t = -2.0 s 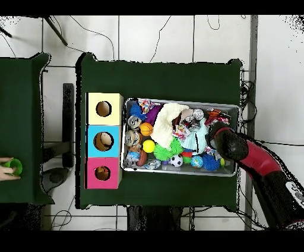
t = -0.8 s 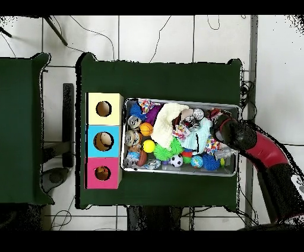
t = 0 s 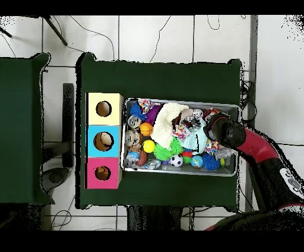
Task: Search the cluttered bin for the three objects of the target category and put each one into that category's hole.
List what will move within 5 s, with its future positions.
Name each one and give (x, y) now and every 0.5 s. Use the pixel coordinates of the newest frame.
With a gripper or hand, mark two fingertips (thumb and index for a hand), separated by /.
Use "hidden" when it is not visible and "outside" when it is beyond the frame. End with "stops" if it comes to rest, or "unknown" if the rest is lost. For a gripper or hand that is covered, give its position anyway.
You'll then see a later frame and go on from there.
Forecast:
orange striped plush tiger: (214, 116) (214, 116) (215, 115) (215, 113) (209, 112) (205, 112) (198, 112) (184, 111) (170, 110) (154, 111) (134, 118)
gripper: (209, 117)/(209, 117) (210, 117)/(210, 117) (214, 118)/(214, 118) (218, 119)/(218, 119) (208, 118)/(208, 118) (203, 118)/(203, 118) (201, 118)/(201, 118) (183, 117)/(183, 117) (169, 115)/(169, 115) (155, 116)/(155, 116) (132, 122)/(132, 122)

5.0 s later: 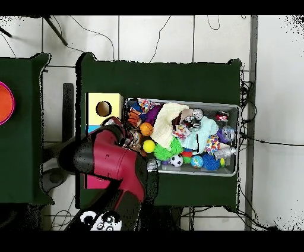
orange striped plush tiger: (134, 118) (138, 122) (134, 128) (123, 132) (133, 136) (136, 140) (123, 145) (116, 150) (121, 153) (109, 165) (104, 173)
gripper: (132, 122)/(132, 122) (134, 125)/(134, 125) (132, 131)/(132, 131) (121, 135)/(121, 135) (129, 140)/(129, 140) (136, 144)/(136, 144) (115, 151)/(115, 151) (113, 154)/(113, 154) (119, 156)/(119, 156) (107, 169)/(107, 169) (102, 177)/(102, 177)

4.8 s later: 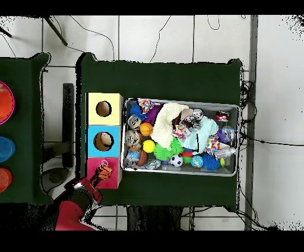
orange striped plush tiger: (105, 172) (104, 175) (102, 176) (101, 177) (101, 176) (104, 173) (105, 170) (106, 169) (104, 170) (103, 172) (102, 173)
magenta plastic bowl: (2, 103) (2, 102) hidden hidden (5, 93) stops
blue plastic cup: (3, 149) (3, 149) (3, 149) (3, 149) (3, 149) (3, 149) (3, 149) (3, 149) (3, 149) (7, 149) (10, 149)
human hand: (3, 90)/(1, 82) (6, 87)/(18, 77) outside outside (0, 71)/(6, 68) outside outside outside outside outside outside
gripper: (103, 176)/(103, 176) (101, 179)/(101, 179) (97, 180)/(97, 180) (99, 182)/(99, 182) (99, 179)/(99, 179) (102, 176)/(102, 176) (105, 170)/(105, 170) (105, 171)/(105, 171) (102, 172)/(102, 172) (101, 173)/(101, 173) (100, 176)/(100, 176)

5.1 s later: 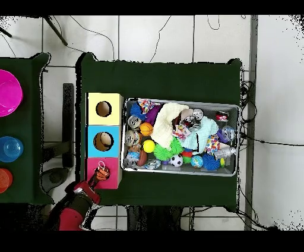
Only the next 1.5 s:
gripper: (100, 176)/(100, 176) (100, 177)/(100, 177) (99, 176)/(100, 177) (94, 173)/(101, 180)

